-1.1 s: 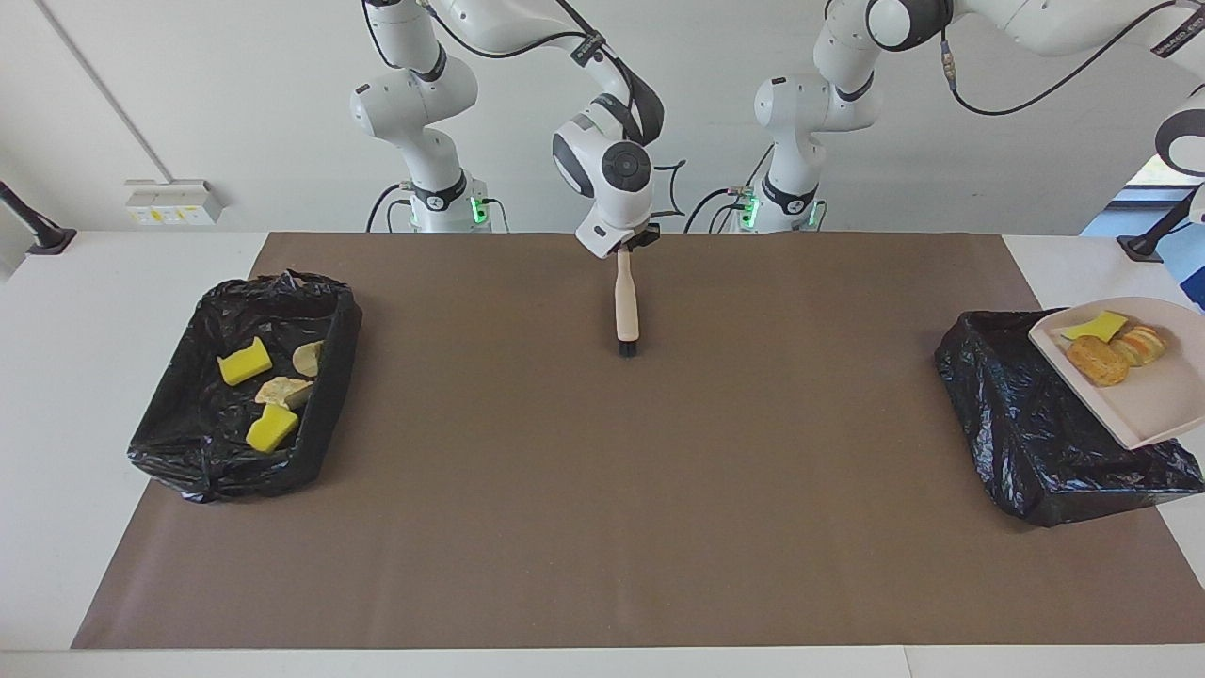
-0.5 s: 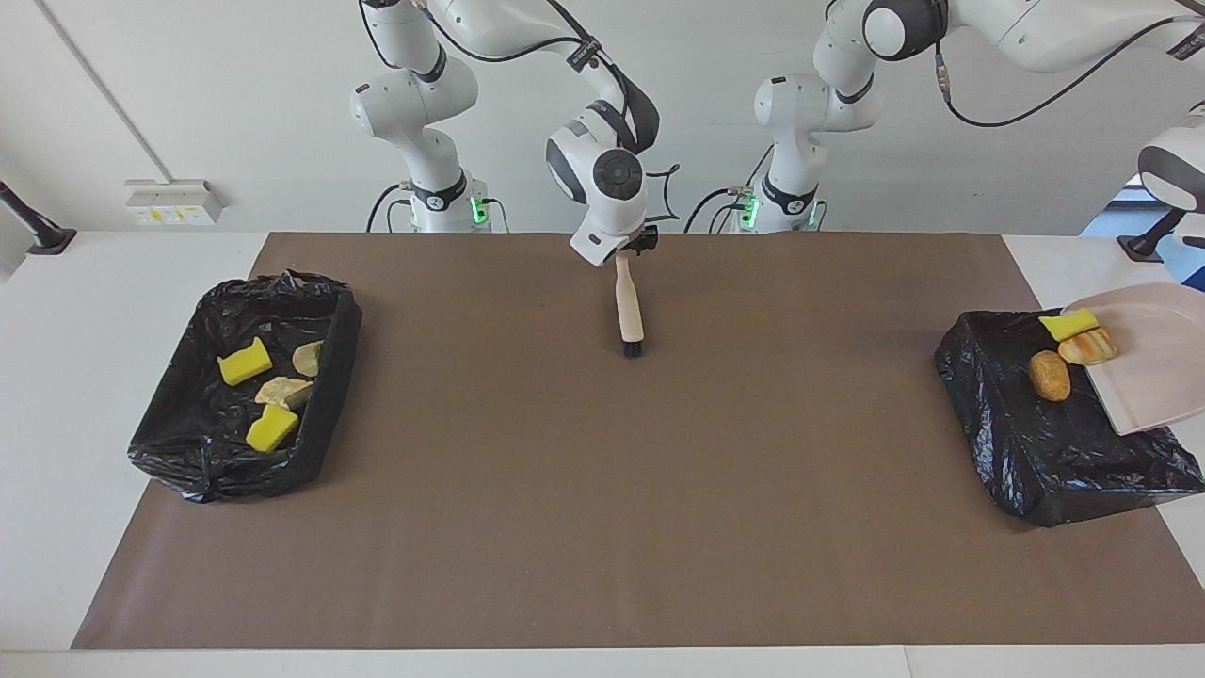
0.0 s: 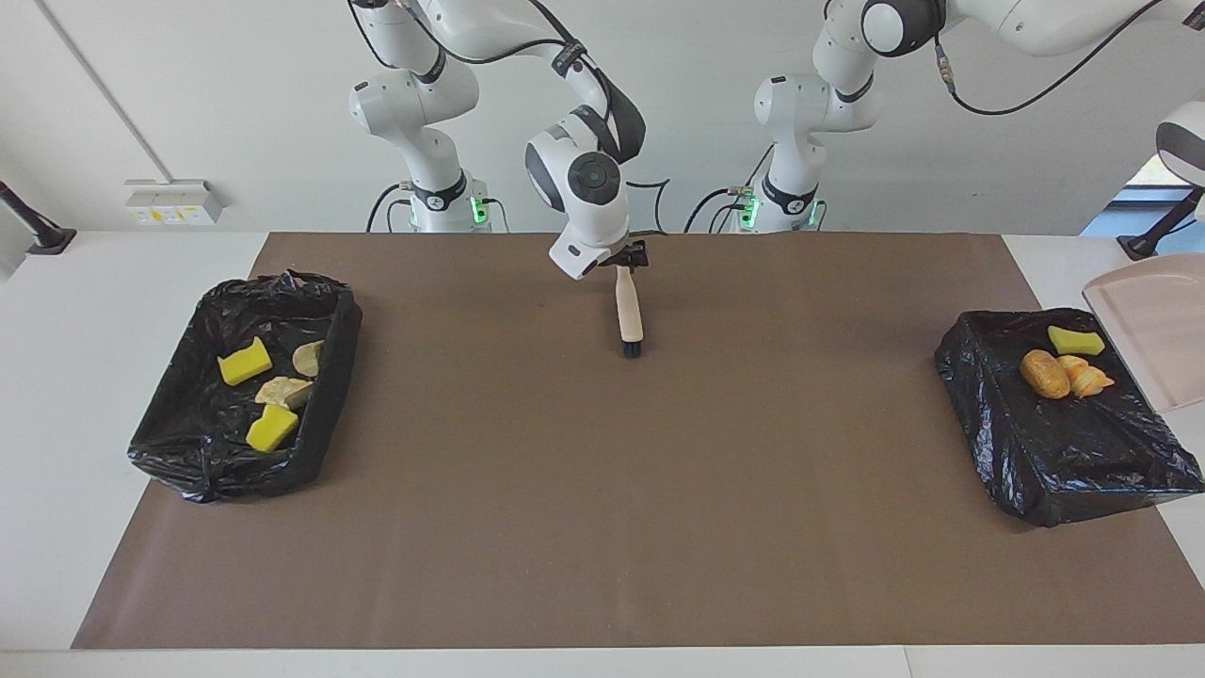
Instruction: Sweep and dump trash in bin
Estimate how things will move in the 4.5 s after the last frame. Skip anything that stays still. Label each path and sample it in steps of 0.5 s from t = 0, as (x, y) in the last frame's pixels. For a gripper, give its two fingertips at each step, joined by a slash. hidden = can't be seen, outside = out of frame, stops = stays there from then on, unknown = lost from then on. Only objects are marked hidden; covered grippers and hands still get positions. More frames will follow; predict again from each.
beige dustpan: (1179, 326) (1113, 326) (927, 376) (774, 407) (681, 426) (649, 438) stops
robot's left gripper: outside outside (996, 311)/(1013, 324) (794, 334)/(812, 341) (679, 355)/(697, 357) (623, 376)/(640, 374) (622, 371)/(662, 371) (727, 343)/(783, 341) (822, 295)/(882, 297) (893, 227)/(962, 230)
robot's right gripper: (582, 274)/(628, 273) (490, 331)/(542, 333) (428, 348)/(488, 352) (297, 298)/(366, 305) (254, 211)/(323, 217) stops

